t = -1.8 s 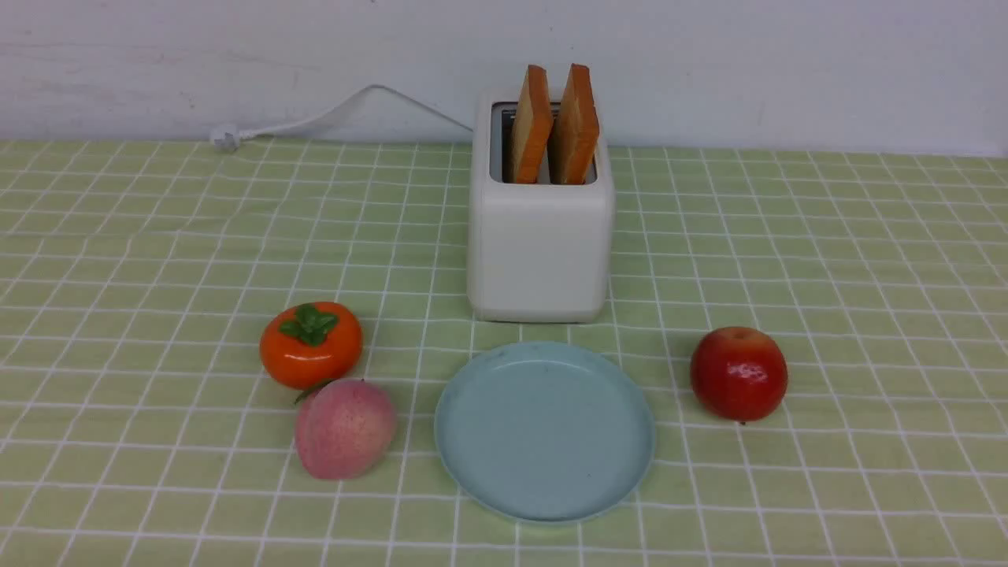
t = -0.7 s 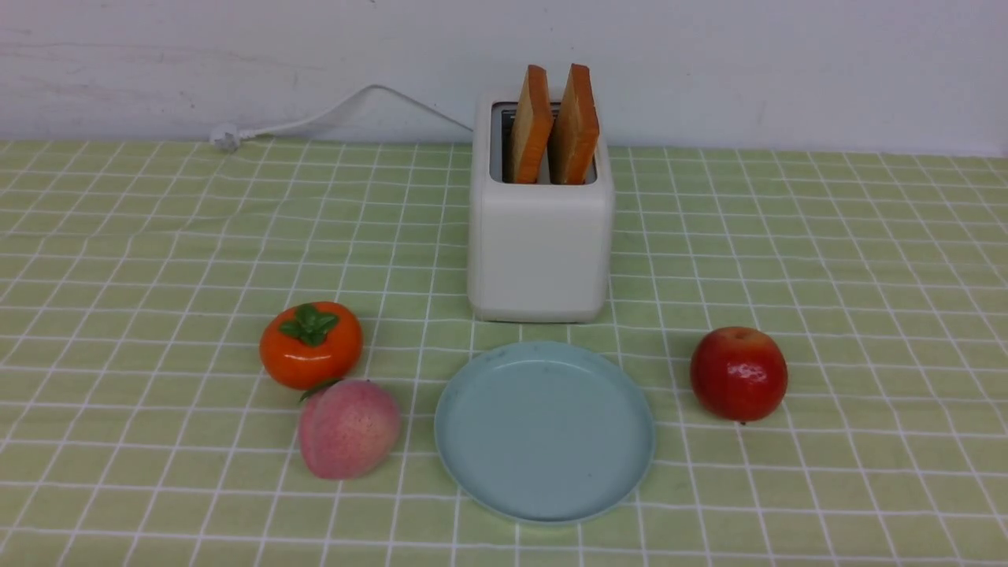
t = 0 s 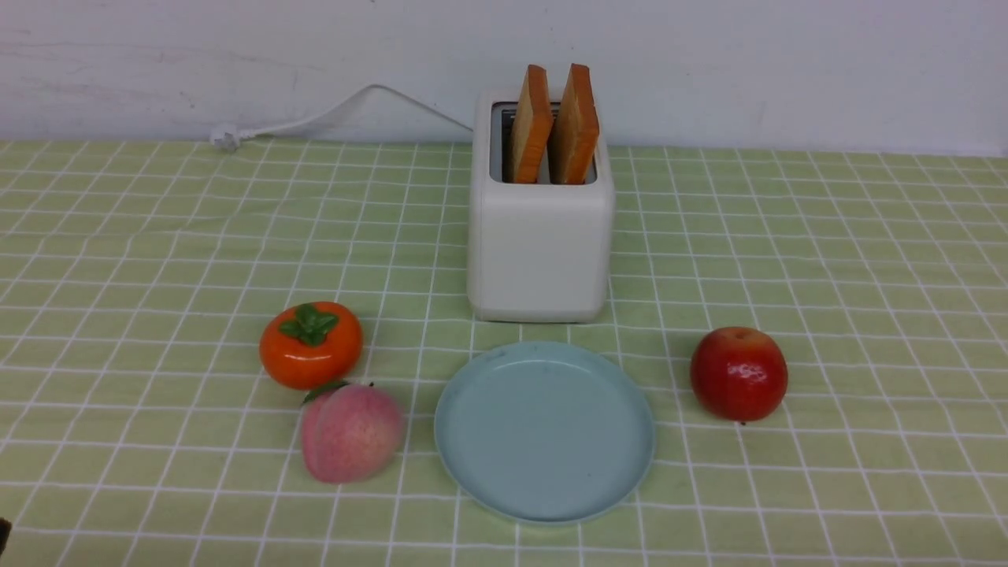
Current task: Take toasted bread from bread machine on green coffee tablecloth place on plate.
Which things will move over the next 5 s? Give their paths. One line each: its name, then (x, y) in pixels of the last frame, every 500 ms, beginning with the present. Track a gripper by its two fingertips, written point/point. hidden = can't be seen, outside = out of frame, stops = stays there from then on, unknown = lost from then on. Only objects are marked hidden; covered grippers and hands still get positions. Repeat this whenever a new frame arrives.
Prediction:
slice of toast: (531, 139) (531, 139) (531, 139) (531, 139) (529, 138) (523, 136) (520, 113) (527, 127) (547, 362) (569, 419) (591, 441)
light blue plate: (545, 432) (545, 432) (545, 432) (545, 432) (545, 432) (545, 432) (545, 432) (545, 432) (545, 432) (552, 445) (559, 461)
robot's left gripper: outside outside (226, 255)/(226, 255) (464, 144)/(505, 149) (526, 126)/(584, 140) (509, 125)/(551, 131) (524, 120)/(537, 122) (517, 0)/(533, 2) (534, 319)/(549, 320) (578, 373)/(591, 372) (545, 374)/(592, 375)
robot's right gripper: outside outside outside outside (990, 446)/(992, 445) (987, 449)/(991, 446) (983, 451)/(988, 447) (989, 442)/(994, 439) (990, 475)/(995, 471) (985, 487)/(990, 483) (983, 493)/(988, 489)

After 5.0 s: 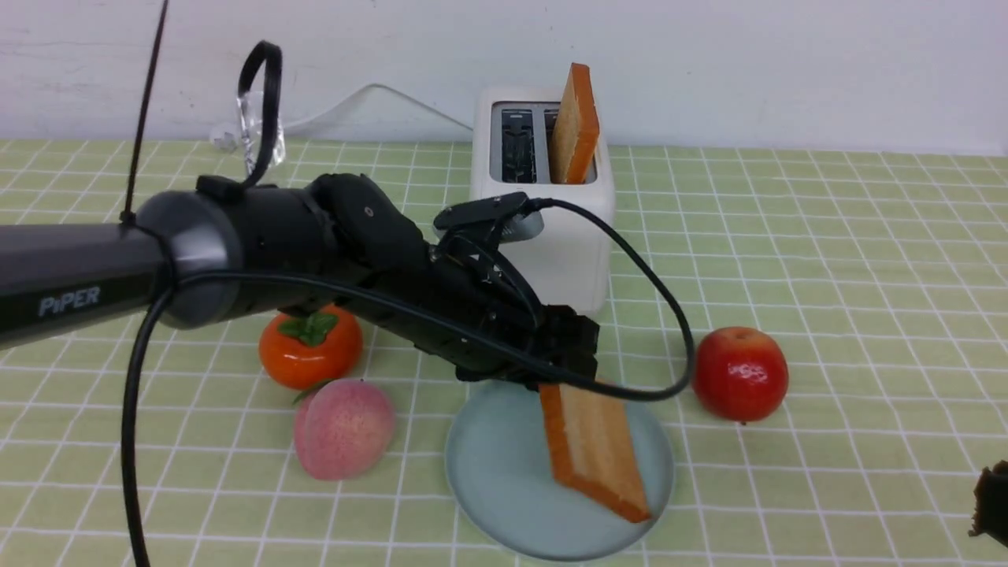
slice of toast: (591, 441) (580, 449) (570, 457) (559, 465) (559, 465) (559, 465) (559, 465) (559, 465) (559, 465) (562, 463) (572, 455)
slice of toast: (573, 137) (573, 137) (573, 137) (573, 137) (573, 137) (571, 133) (572, 106) (585, 91) (549, 389) (533, 432) (563, 430)
robot's left gripper: (545, 374)/(592, 375) (472, 337)/(524, 355) (344, 184)/(344, 184) (89, 443)/(89, 443) (84, 491)/(84, 491) (86, 491)/(86, 491) (85, 491)/(86, 491) (86, 492)/(86, 493) (102, 541)/(104, 542) stops
robot's right gripper: (983, 493)/(988, 489) (976, 514)/(982, 508) (901, 446)/(908, 444) (654, 335)/(657, 334) (587, 145)/(613, 137) (554, 125)/(606, 115) (578, 111)/(592, 109) (621, 31)/(637, 28) (557, 341)/(570, 339) (553, 367)/(565, 367) (619, 347)/(662, 345)

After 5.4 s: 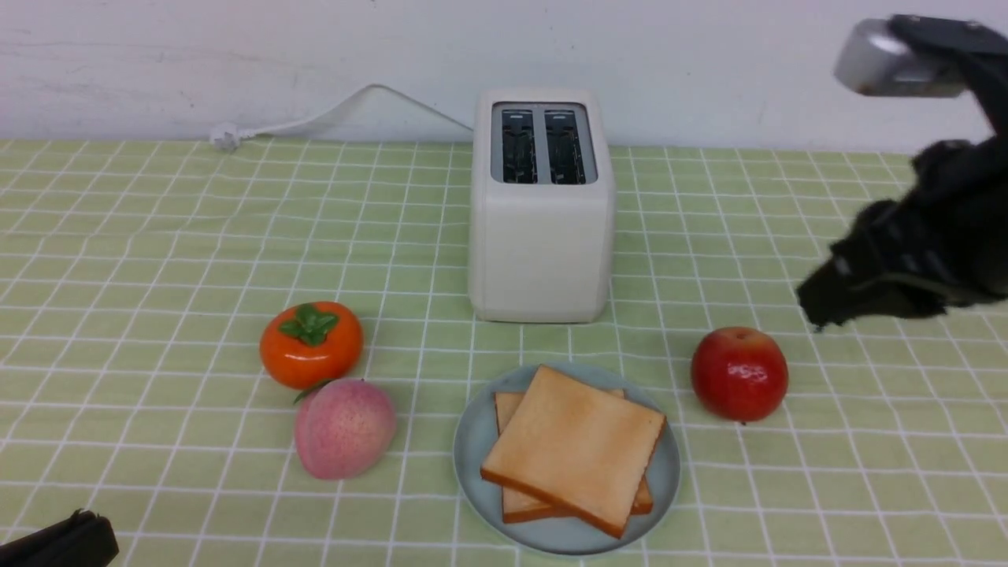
robot's left gripper: (101, 534)/(102, 535) (100, 528)/(101, 529) (99, 527)/(102, 529) (98, 527)/(103, 530) (96, 525)/(104, 530) (96, 525)/(104, 530) (94, 524)/(105, 531) (95, 524)/(107, 531) (6, 560)/(6, 560) outside outside
robot's right gripper: (791, 295)/(814, 291) outside outside outside outside stops

